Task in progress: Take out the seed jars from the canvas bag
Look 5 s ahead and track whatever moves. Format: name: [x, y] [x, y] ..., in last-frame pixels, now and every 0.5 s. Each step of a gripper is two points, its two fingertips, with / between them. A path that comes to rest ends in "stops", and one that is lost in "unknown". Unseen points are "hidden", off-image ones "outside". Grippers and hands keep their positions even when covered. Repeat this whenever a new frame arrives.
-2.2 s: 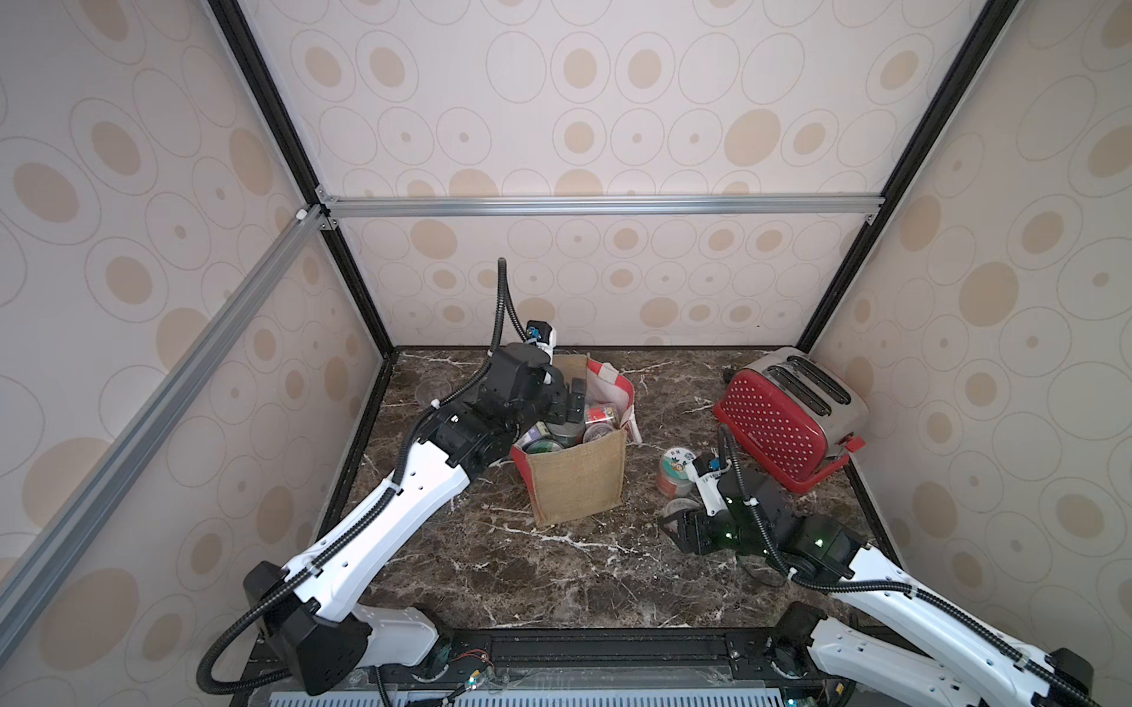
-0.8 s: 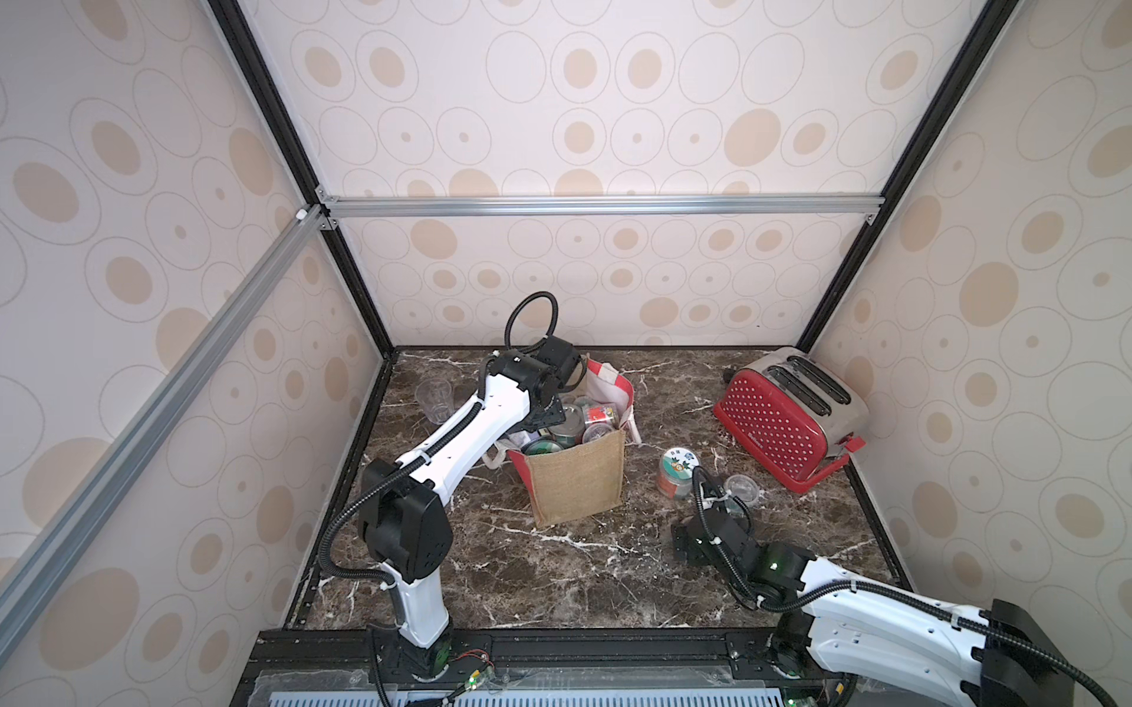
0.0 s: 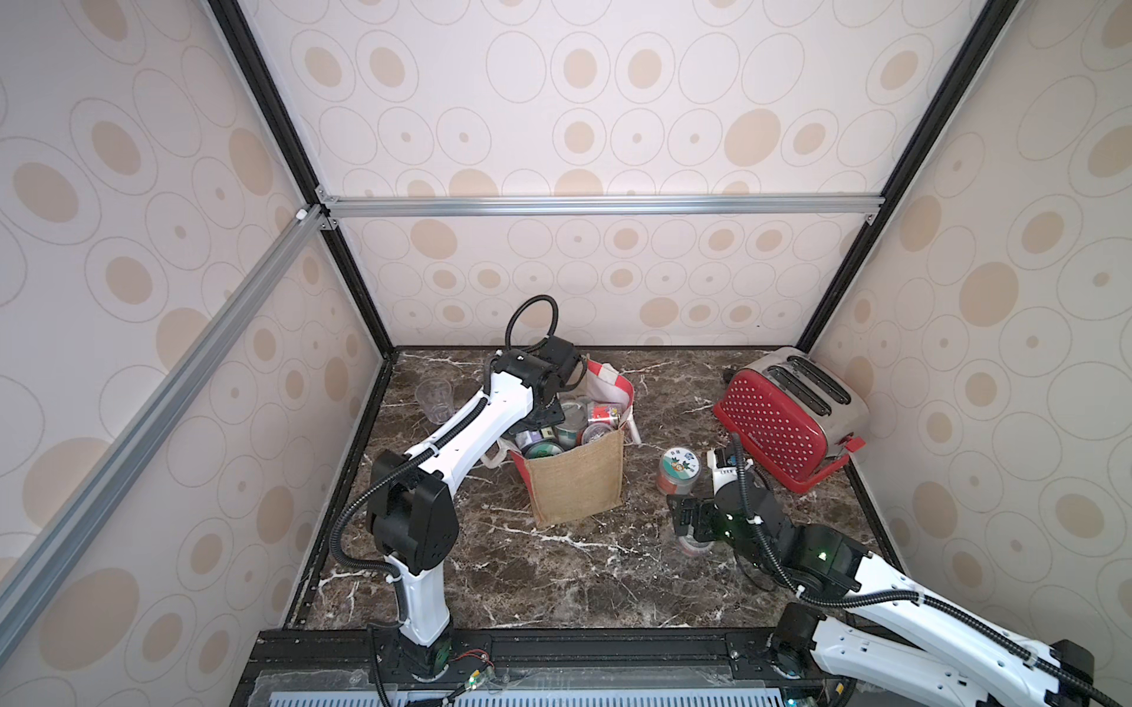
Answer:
clear seed jar with yellow label: [532, 433] [545, 417] [562, 389] [596, 393] [626, 402] [646, 417] [658, 423] [672, 425] [693, 422] [699, 420] [700, 429]
robot's left gripper: [511, 428]/[544, 418] [522, 403]/[555, 388] [542, 377]/[570, 353] [576, 382]/[605, 380] [622, 389]/[655, 414] [642, 399]/[673, 431] [642, 405]/[673, 437] [619, 393]/[666, 430] [548, 360]/[600, 369] [496, 388]/[546, 387] [474, 414]/[524, 409]
robot's right gripper: [670, 497]/[716, 493] [655, 480]/[698, 475] [613, 448]/[653, 441] [633, 401]/[662, 404] [634, 400]/[661, 400] [630, 417]/[659, 414] [631, 427]/[656, 423] [641, 415]/[670, 412] [676, 408]/[711, 408] [689, 406]/[721, 408] [683, 413]/[724, 416]

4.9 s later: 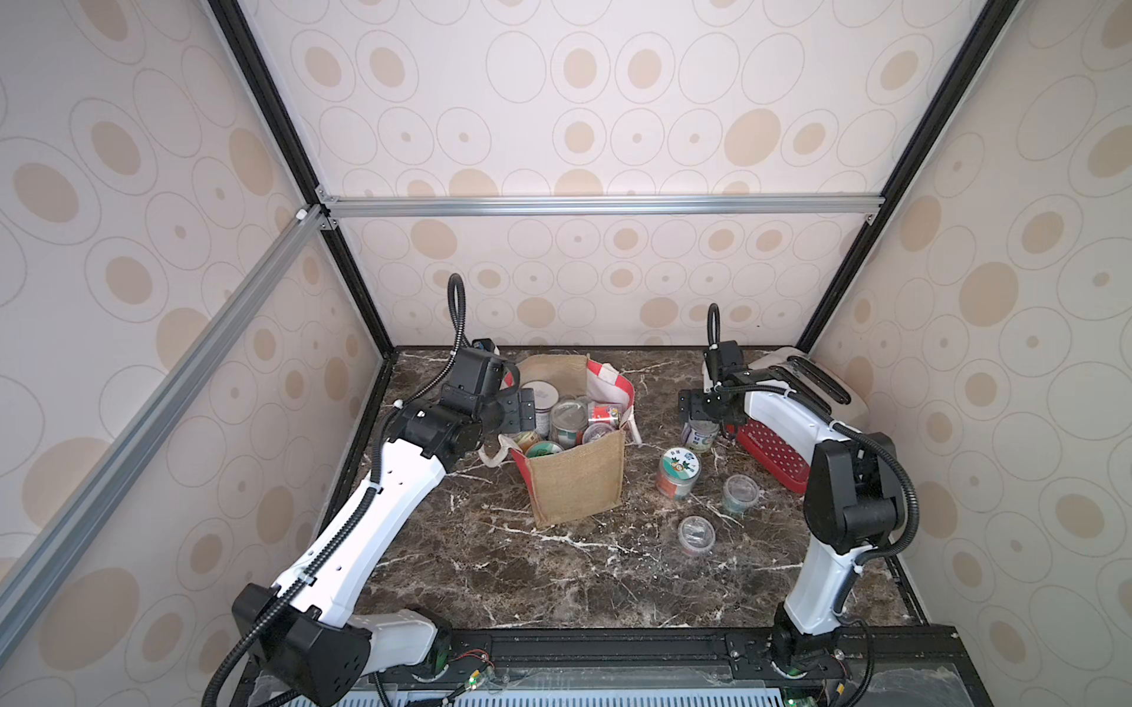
canvas bag with red trim: [573, 442] [572, 443] [567, 446] [561, 450] [558, 453] [561, 458] [564, 462] [564, 463] [564, 463] [559, 462] [553, 460]
seed jar with orange label: [601, 417] [600, 421] [592, 438] [584, 456] [580, 472] [590, 482] [599, 491] [604, 487] [602, 483] [612, 444] [625, 395]
seed jar with white lid: [538, 407] [540, 407] [554, 409] [568, 412] [578, 414] hidden hidden hidden [577, 419] [572, 419] [567, 419]
seed jar with green and purple lid: [543, 451] [542, 451] [537, 451] [533, 452] [530, 453] [537, 458] [544, 462] [541, 462] [540, 461] [527, 458] [512, 455]
robot's left gripper: [479, 408]/[529, 404] [478, 431]/[518, 424] [512, 424]/[513, 424] [520, 382]/[521, 382] [527, 399]/[529, 399] [542, 404]/[544, 404] [546, 403]/[548, 404] [545, 404]/[547, 404] [542, 402]/[543, 402] [518, 389]/[546, 393] [520, 360]/[565, 369]
robot's right gripper: [682, 413]/[722, 415] [658, 374]/[693, 382] [620, 412]/[626, 413] [593, 471]/[594, 471] [593, 482]/[616, 477] [573, 454]/[608, 440] [566, 472]/[606, 451] [564, 471]/[601, 454] [566, 463]/[599, 448] [593, 412]/[625, 410] [623, 391]/[639, 406]

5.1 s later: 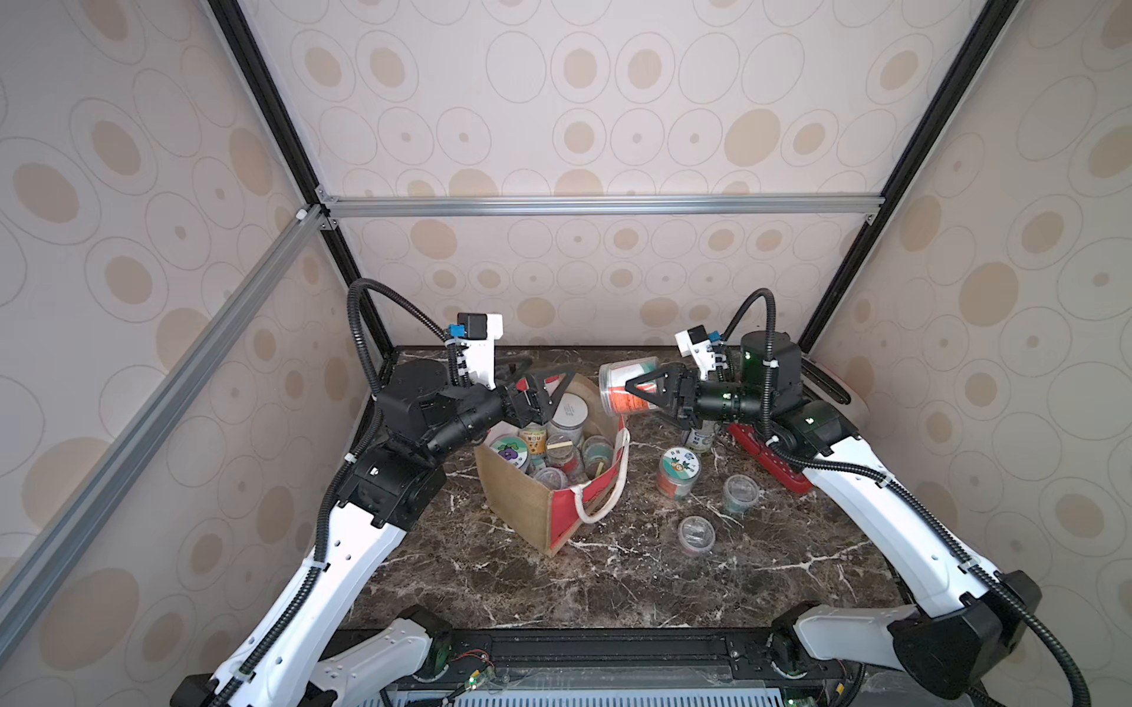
seed jar with orange label: [628, 385] [631, 368] [631, 368] [629, 378] [628, 383] [628, 386] [632, 394] [681, 471] [666, 515] [670, 524] [680, 522]
robot's left gripper: [535, 361]/[574, 369] [593, 391]/[609, 393] [613, 395]/[623, 392] [619, 398]/[629, 394] [620, 396]/[630, 391] [621, 393]/[628, 390] [615, 396]/[633, 393] [659, 460]/[702, 477] [629, 503]/[666, 529] [650, 507]/[685, 533] [676, 497]/[711, 521]
robot's right gripper: [627, 386]/[639, 403] [631, 366]/[632, 387] [632, 366]/[631, 387] [629, 379]/[627, 399] [627, 386]/[625, 407] [629, 388]/[626, 406] [647, 390]/[661, 409] [717, 415]/[755, 435] [722, 422]/[762, 443] [730, 423]/[772, 446] [734, 428]/[776, 451]

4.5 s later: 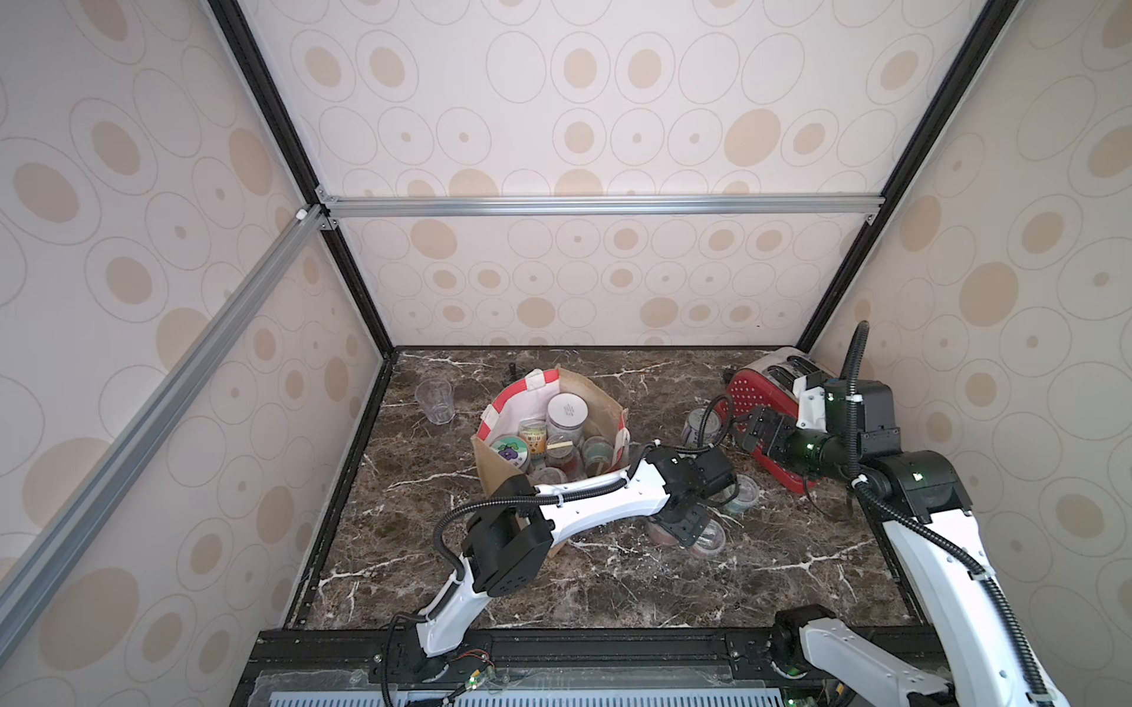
seed jar with orange label: [670, 525] [680, 521] [690, 518] stops
seed jar with white lid: [566, 419] [566, 419] [566, 419] [566, 419] [566, 419] [566, 419] [565, 421] [562, 424] [571, 410] [594, 376] [648, 375]
robot's left gripper: [653, 506]/[688, 532] [675, 497]/[711, 521] [680, 482]/[725, 509] [570, 382]/[625, 393] [467, 396]/[517, 394] [455, 401]/[504, 394] [467, 410]/[514, 404] [468, 409]/[514, 404] [463, 410]/[510, 405] [454, 409]/[503, 403] [452, 409]/[501, 404]
robot's right gripper: [731, 424]/[772, 446] [734, 428]/[776, 451] [737, 419]/[778, 442] [711, 426]/[746, 447] [592, 429]/[631, 424] [550, 433]/[594, 424] [548, 427]/[592, 420] [543, 415]/[583, 410] [544, 418]/[581, 411] [565, 371]/[605, 365] [656, 364]/[694, 370]

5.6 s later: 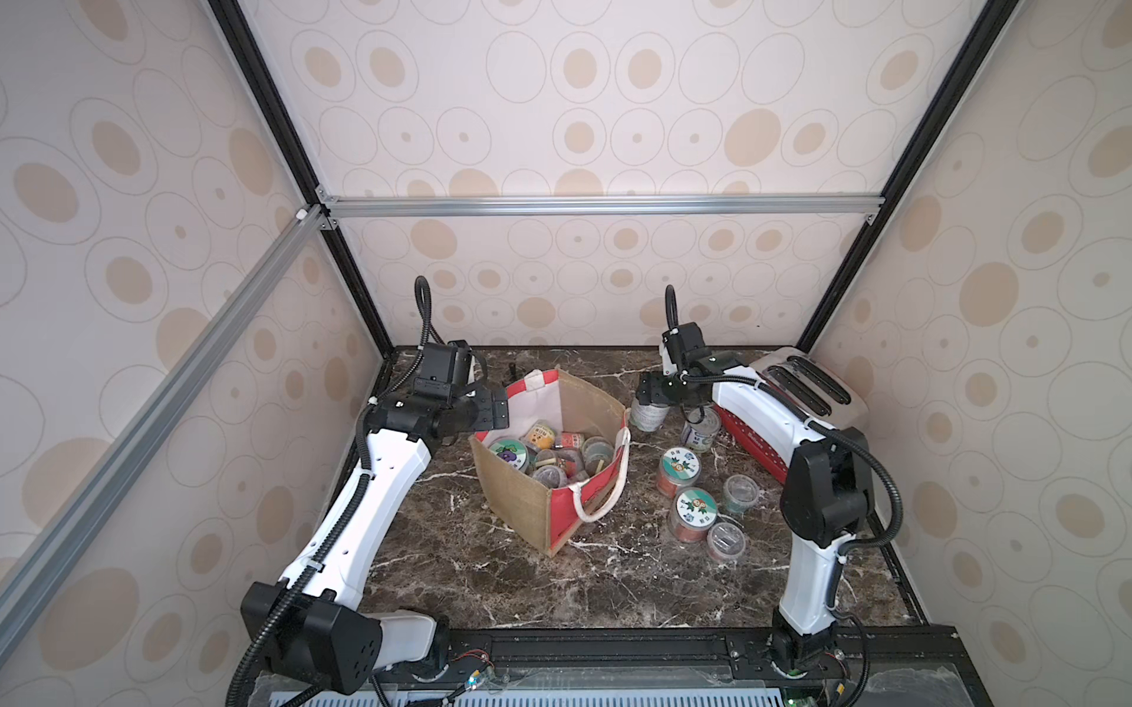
seed jar with green and purple lid: [509, 456] [509, 456] [509, 456] [523, 445] [536, 435] [539, 440] [543, 444] [541, 444] [538, 433] stops
robot's left gripper: [454, 411]/[503, 407] [457, 412]/[506, 410] [473, 406]/[511, 407] [510, 384]/[511, 384] [558, 378]/[559, 379] [554, 386]/[555, 386] [551, 385]/[553, 386] [545, 384]/[547, 385] [535, 384]/[537, 385] [540, 384]/[541, 385] [532, 380]/[533, 381]
robot's right gripper: [639, 394]/[673, 397] [642, 400]/[682, 399] [644, 393]/[683, 395] [613, 417]/[636, 417] [618, 468]/[650, 461] [593, 476]/[627, 454] [554, 483]/[589, 456] [529, 467]/[564, 439] [527, 448]/[556, 429] [531, 452]/[563, 432] [519, 443]/[553, 424]

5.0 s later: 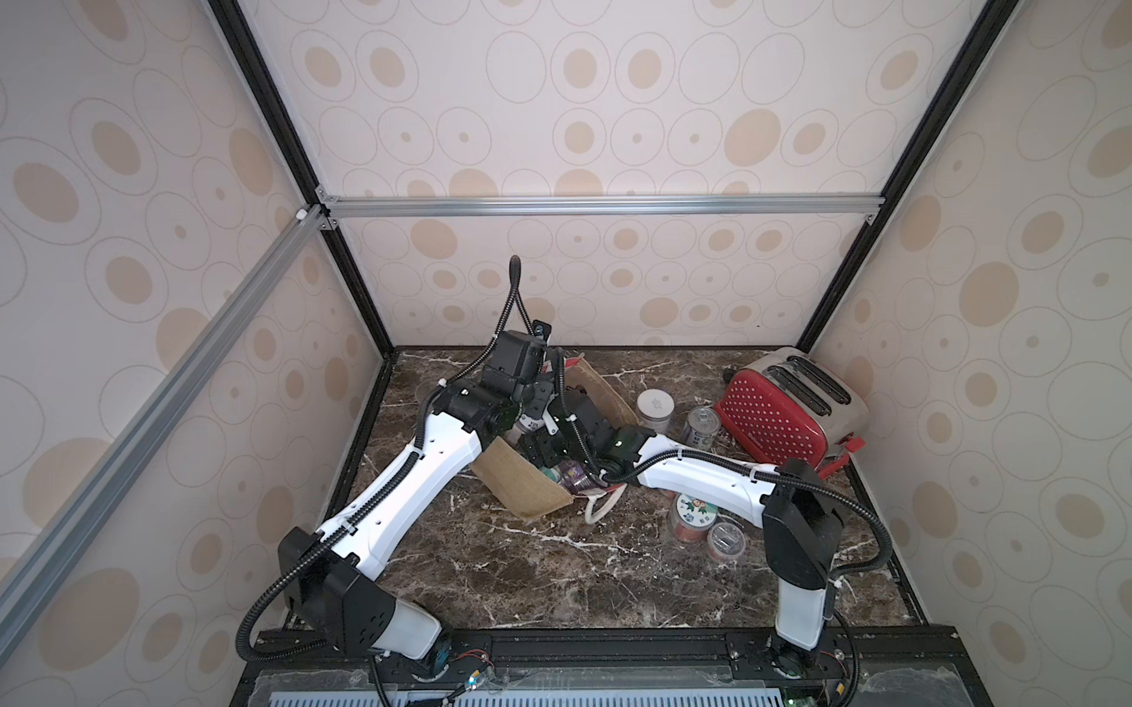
seed jar with green and purple lid: [534, 426] [538, 428] [545, 433] [545, 431] [552, 432] [561, 430] [612, 407] [644, 472] [653, 500] [661, 510] [667, 508]
robot's left gripper: [532, 380]/[533, 381] [536, 379]/[537, 379] [536, 372]/[537, 373] [537, 373]/[539, 373] [537, 371]/[538, 371] [534, 373]/[535, 373] [537, 346]/[538, 347] [537, 349]/[538, 349] [532, 359]/[534, 360] stops
robot's right gripper: [519, 443]/[553, 424] [527, 445]/[557, 428] [521, 442]/[559, 423] [520, 437]/[557, 421] [529, 442]/[560, 428] [549, 429]/[583, 417] [595, 411]/[633, 398] [632, 468]/[669, 453] [633, 507]/[667, 490] [649, 500]/[685, 486] [633, 472]/[679, 460]

